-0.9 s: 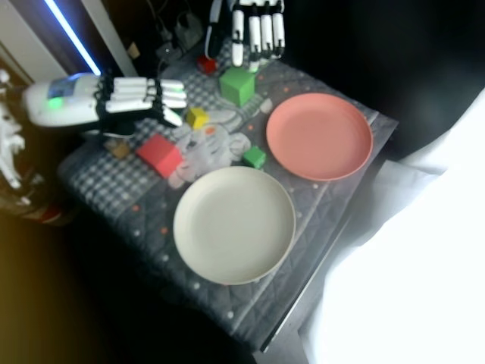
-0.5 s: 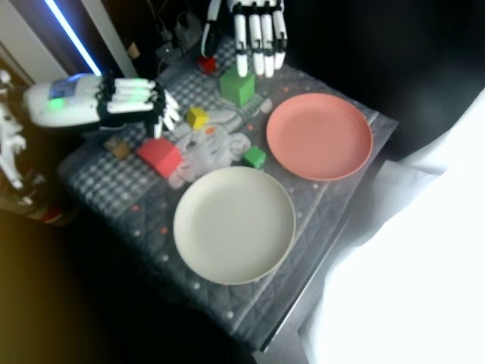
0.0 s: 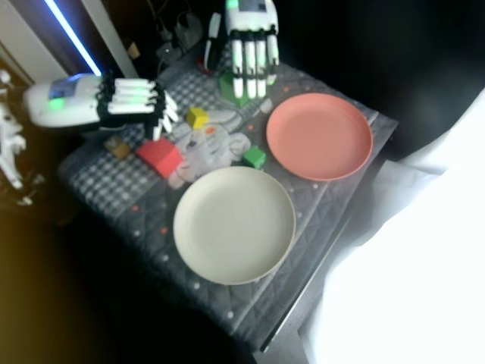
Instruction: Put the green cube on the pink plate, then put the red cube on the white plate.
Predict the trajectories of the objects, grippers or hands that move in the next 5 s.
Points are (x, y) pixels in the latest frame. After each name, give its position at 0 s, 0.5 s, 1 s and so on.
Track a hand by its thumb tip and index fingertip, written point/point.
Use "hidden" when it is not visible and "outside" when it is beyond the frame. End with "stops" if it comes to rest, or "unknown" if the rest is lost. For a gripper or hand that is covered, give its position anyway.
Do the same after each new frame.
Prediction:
large green cube: (237, 86) (239, 86) (255, 59) (293, 53) (305, 83) (312, 113) (299, 140) stops
large red cube: (159, 155) (159, 155) (159, 155) (159, 155) (159, 155) (159, 155) (159, 155) (159, 155) (161, 157) (161, 168) (156, 156)
left robot hand: (127, 128)/(176, 108) (127, 133)/(176, 111) (129, 133)/(175, 111) (132, 132)/(177, 112) (133, 132)/(178, 113) (134, 132)/(179, 114) (136, 134)/(182, 115) (145, 144)/(197, 121) (149, 155)/(207, 133) (149, 165)/(189, 150) (141, 152)/(186, 136)
right robot hand: (207, 69)/(239, 96) (224, 75)/(241, 101) (236, 44)/(258, 64) (269, 52)/(305, 55) (283, 79)/(319, 90) (289, 100)/(336, 119) (265, 87)/(354, 106) (245, 47)/(330, 46) (238, 29)/(317, 15) (240, 30)/(311, 11) (245, 30)/(316, 14)

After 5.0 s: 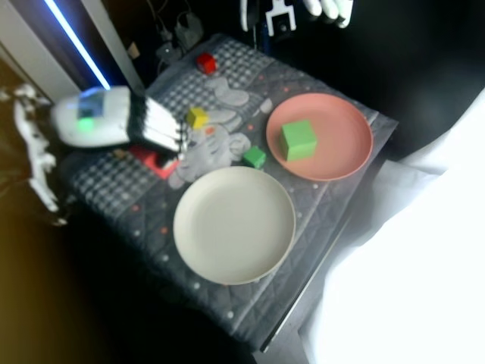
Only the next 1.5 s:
large red cube: (156, 156) (184, 149) (217, 181) (250, 212)
left robot hand: (141, 152)/(186, 136) (161, 144)/(213, 130) (193, 166)/(250, 150) (225, 189)/(287, 169)
right robot hand: (245, 30)/(316, 14) (250, 29)/(317, 10) (248, 24)/(317, 5) (245, 20)/(317, 1)

